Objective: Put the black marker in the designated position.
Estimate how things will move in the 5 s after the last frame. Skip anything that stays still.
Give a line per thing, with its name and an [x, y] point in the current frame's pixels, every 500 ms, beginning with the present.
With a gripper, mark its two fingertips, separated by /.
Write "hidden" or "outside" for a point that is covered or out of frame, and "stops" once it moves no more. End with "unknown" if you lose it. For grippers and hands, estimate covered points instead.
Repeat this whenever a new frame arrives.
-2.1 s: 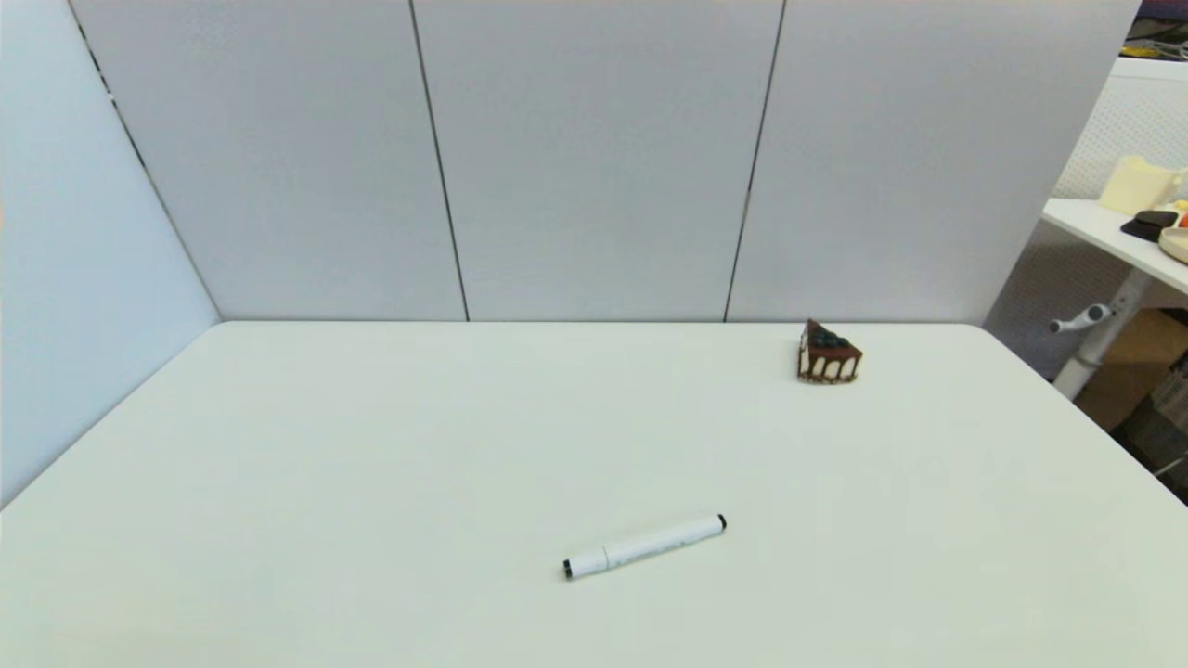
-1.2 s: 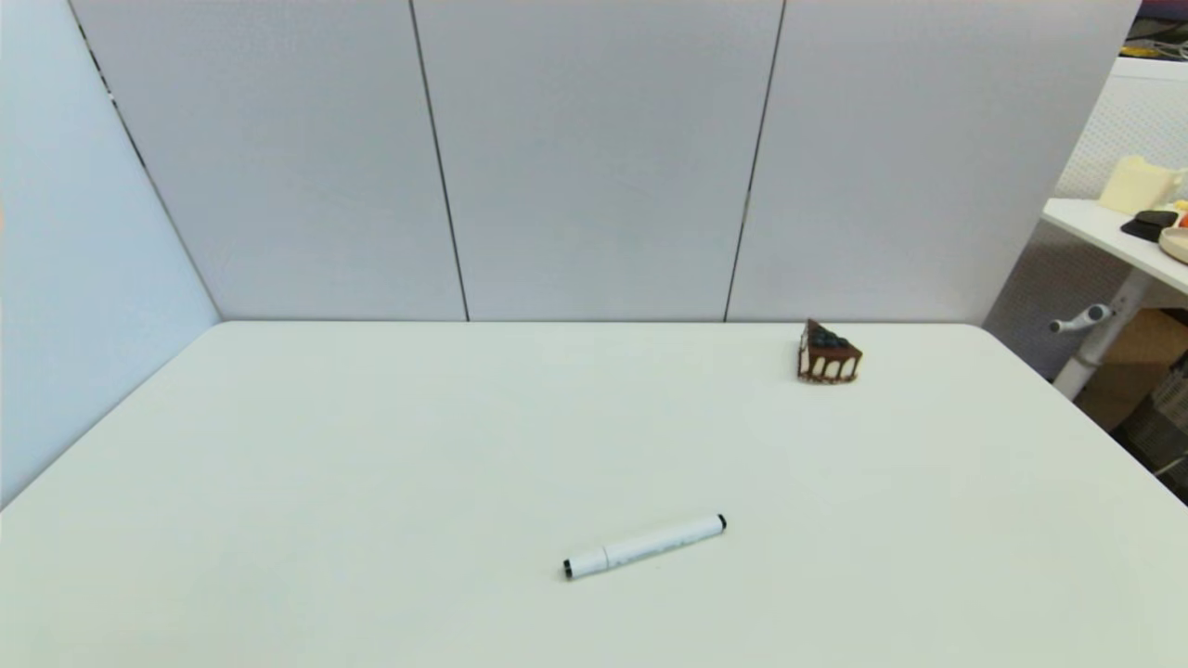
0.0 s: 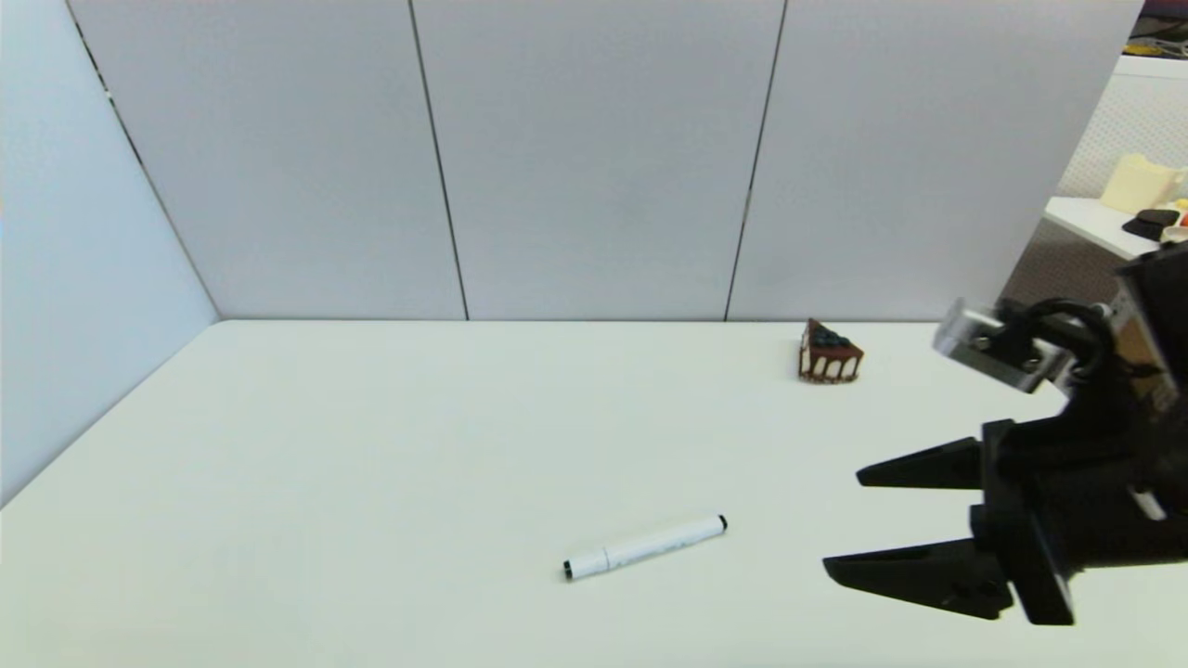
white marker with black ends: [644, 547] [644, 547] [644, 547] [644, 547] [644, 547] [644, 547] [644, 547] [644, 547] [644, 547] [644, 547] [667, 509]
robot's right gripper: [829, 565]/[859, 477] [737, 574]/[751, 474] [721, 617]/[692, 494] [705, 606]/[672, 488] [693, 607]/[661, 496] [676, 596]/[649, 492] [675, 592]/[650, 490] [676, 597]/[651, 495] [675, 596]/[650, 494] [670, 574]/[655, 516] [663, 547]/[661, 537]

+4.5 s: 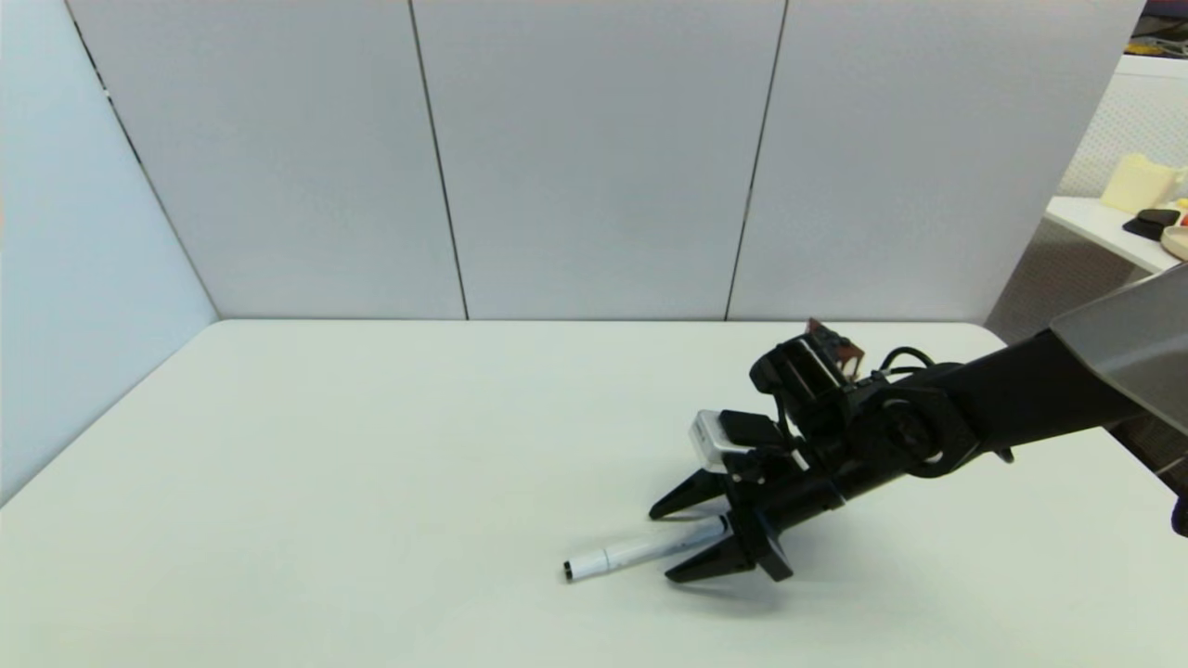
white marker with black ends: [644, 547] [668, 506] [693, 466] [790, 409] [897, 351] [925, 332] [924, 347] [917, 348] [908, 354] stops
robot's right gripper: [669, 572]/[655, 517] [663, 547]/[661, 537] [698, 484]/[696, 477] [840, 385]/[841, 381] [914, 351]/[917, 350] [930, 333]/[935, 334] [923, 349]/[929, 350] [915, 349]/[921, 349] [907, 353]/[912, 353] stops

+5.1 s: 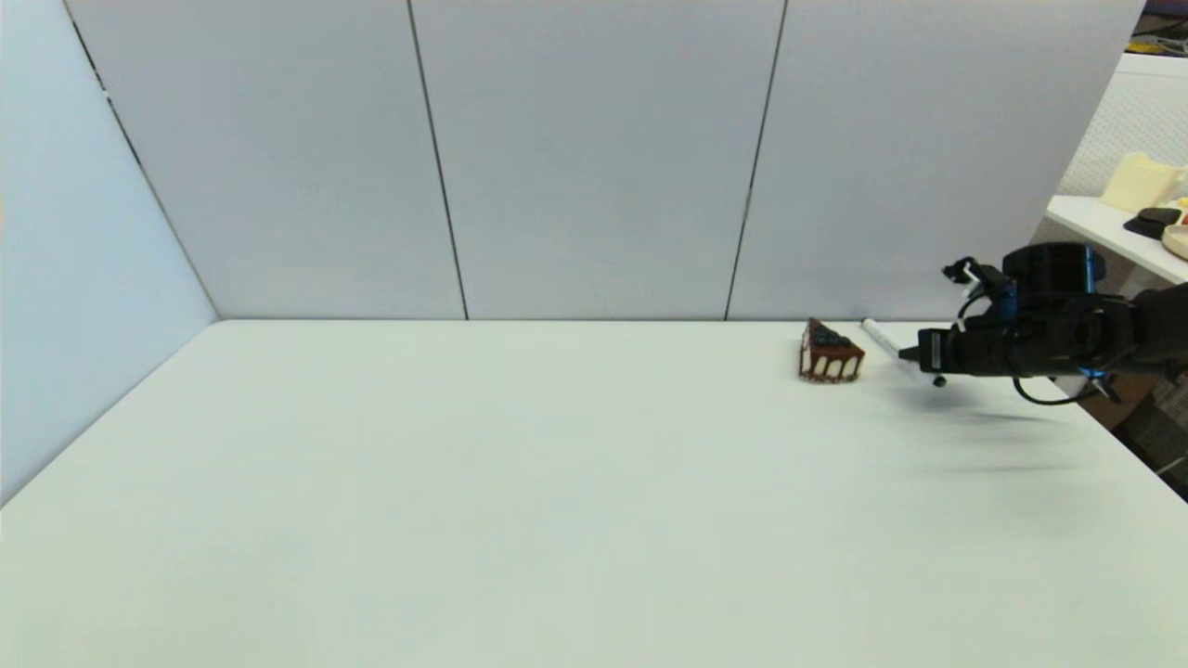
robot's right gripper: [905, 355]/[911, 355] [903, 357]/[909, 357] [903, 351]/[909, 351] [888, 353]/[925, 354] [912, 319]/[969, 319] [1028, 311]/[1116, 308] [1182, 503]/outside outside outside outside outside

